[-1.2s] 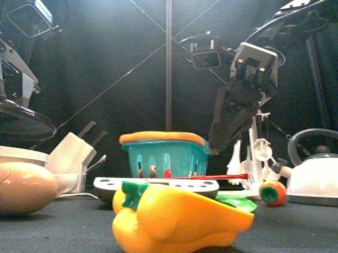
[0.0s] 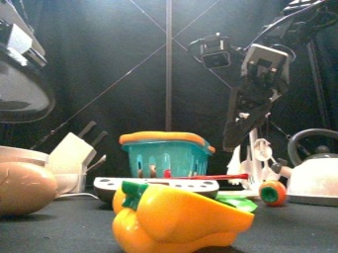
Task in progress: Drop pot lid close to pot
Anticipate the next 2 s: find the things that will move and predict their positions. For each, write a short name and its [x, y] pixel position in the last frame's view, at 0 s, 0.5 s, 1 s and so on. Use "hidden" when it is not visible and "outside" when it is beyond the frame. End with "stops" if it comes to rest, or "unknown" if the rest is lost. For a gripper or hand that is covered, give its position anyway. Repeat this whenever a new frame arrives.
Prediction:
glass pot lid with black rim: [7, 87] hidden [2, 213] [3, 215] [4, 217]
brown toy egg: [19, 189] [19, 189] [32, 189] [36, 189] [37, 189]

